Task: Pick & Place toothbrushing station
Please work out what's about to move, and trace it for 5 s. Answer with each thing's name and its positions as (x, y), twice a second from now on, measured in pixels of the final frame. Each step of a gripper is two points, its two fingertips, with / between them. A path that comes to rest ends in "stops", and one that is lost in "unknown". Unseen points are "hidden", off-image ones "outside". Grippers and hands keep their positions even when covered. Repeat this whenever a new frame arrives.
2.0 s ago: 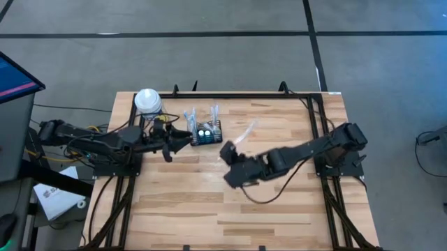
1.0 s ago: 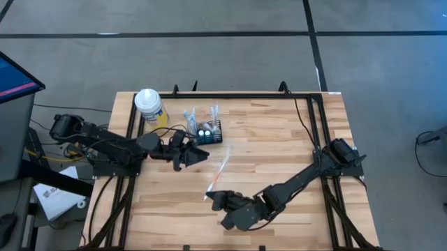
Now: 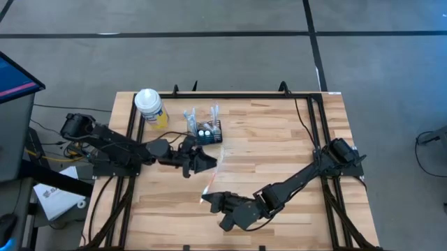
wrapped orange and white toothbrush: (214, 174) (214, 174) (215, 172) (216, 170) (212, 167) (208, 168) (206, 172) (210, 168) (214, 165) (218, 162) (222, 160)
robot's left gripper: (218, 161)/(216, 164) (223, 167)/(221, 170) (223, 169)/(222, 171) (222, 171)/(222, 171) (219, 167)/(219, 167) (215, 167)/(214, 167) (212, 172)/(212, 173) (214, 165)/(214, 166) (217, 161)/(216, 162) (222, 162)/(222, 163) (226, 159)/(226, 160)
robot's right gripper: (203, 196)/(203, 196) (203, 193)/(203, 193) (203, 189)/(203, 189) (204, 186)/(204, 186) (214, 188)/(213, 186) (221, 190)/(221, 190) (231, 180)/(231, 180) (239, 174)/(239, 173) (233, 168)/(233, 168) (234, 167)/(232, 162) (234, 168)/(232, 161)

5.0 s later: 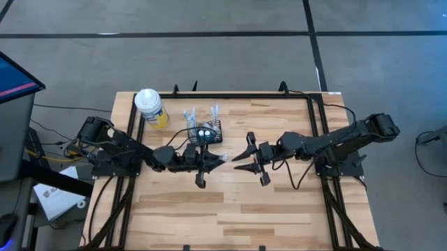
wrapped orange and white toothbrush: (222, 160) (232, 163) (232, 165) (233, 165) (232, 165) (230, 165) (230, 158) (228, 140) (222, 128) (219, 124) (217, 122)
robot's left gripper: (226, 159)/(226, 160) (234, 164)/(234, 165) (235, 165)/(235, 166) (235, 162)/(235, 163) (235, 163)/(235, 164) (235, 162)/(235, 164) (223, 155)/(222, 160) (212, 157)/(211, 162) stops
robot's right gripper: (234, 168)/(232, 161) (234, 167)/(232, 161) (233, 163)/(231, 157) (229, 167)/(227, 161) (229, 167)/(228, 162) (229, 166)/(229, 166) (228, 161)/(228, 161) (226, 137)/(226, 137) (221, 125)/(221, 125) (216, 118)/(216, 118) (217, 118)/(217, 117)

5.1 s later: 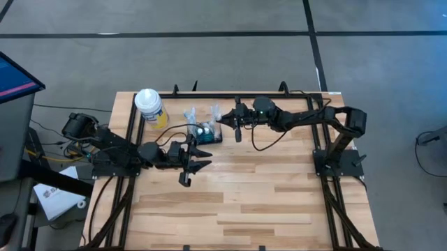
robot's right gripper: (217, 119)/(217, 119) (218, 117)/(218, 117) (218, 118)/(218, 117) (218, 117)/(218, 117) (216, 122)/(216, 121) (215, 124)/(215, 123) (215, 129)/(215, 127) (215, 129)/(215, 124) (218, 131)/(218, 122) (225, 134)/(224, 125) (237, 146)/(236, 140)

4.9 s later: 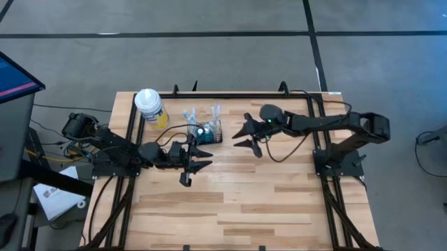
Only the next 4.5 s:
robot's left gripper: (213, 155)/(212, 161) (213, 156)/(212, 162) (213, 156)/(212, 162) (213, 156)/(213, 162) (213, 156)/(213, 162) (214, 156)/(213, 162) (214, 156)/(214, 162) (195, 150)/(195, 156) (184, 146)/(183, 152) (180, 151)/(180, 156)
robot's right gripper: (233, 144)/(232, 138) (252, 149)/(251, 144) (265, 153)/(264, 148) (278, 145)/(278, 140) (283, 146)/(282, 141) (281, 143)/(281, 139) stops

